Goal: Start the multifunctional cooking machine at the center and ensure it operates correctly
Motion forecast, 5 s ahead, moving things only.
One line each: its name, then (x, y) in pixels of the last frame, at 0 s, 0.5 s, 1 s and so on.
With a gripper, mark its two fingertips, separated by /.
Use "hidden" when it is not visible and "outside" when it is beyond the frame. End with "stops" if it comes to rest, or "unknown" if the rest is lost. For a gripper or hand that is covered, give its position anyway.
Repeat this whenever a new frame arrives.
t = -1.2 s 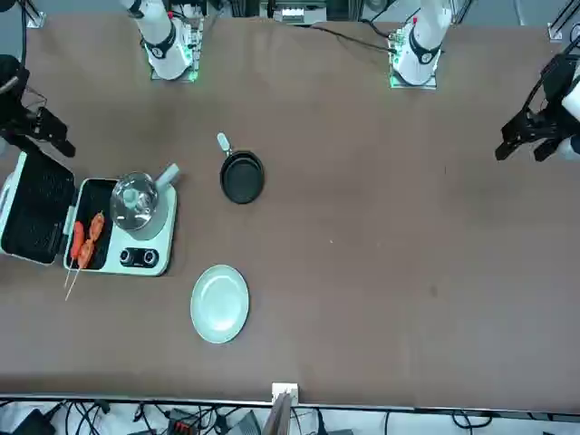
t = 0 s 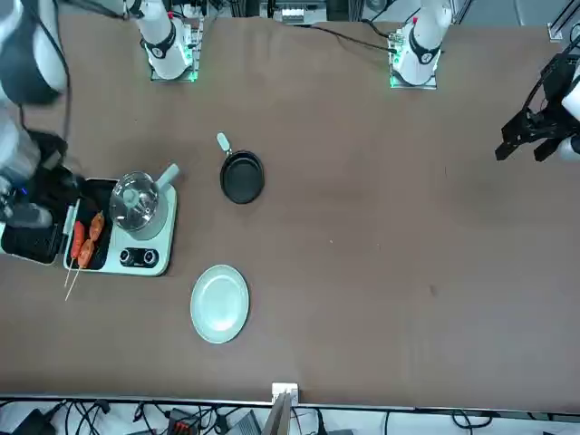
left gripper: (94, 203)/(69, 207) (124, 239)/(100, 240) (147, 259)/(125, 259) (150, 266)/(139, 254) (152, 266)/(142, 252) (154, 266)/(144, 251) (154, 266)/(146, 252) (153, 264)/(147, 253) (153, 262)/(146, 253) (155, 259)/(145, 256) (155, 255)/(145, 260)

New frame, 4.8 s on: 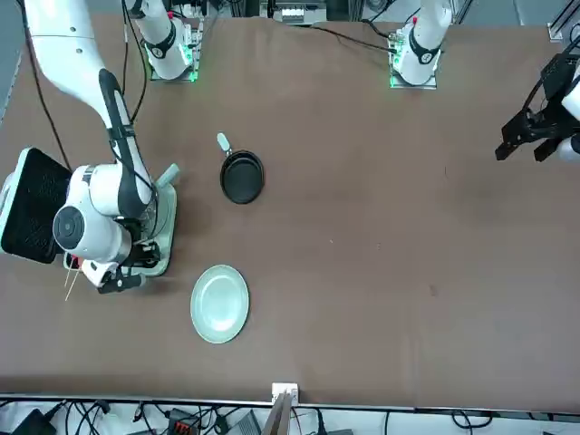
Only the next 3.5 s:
left gripper: (156, 257)/(144, 257) (155, 252)/(147, 259) (156, 247)/(150, 257) (160, 239)/(148, 258) (135, 236)/(120, 256) (108, 203)/(86, 215) (81, 170)/(53, 175) (67, 154)/(36, 155)

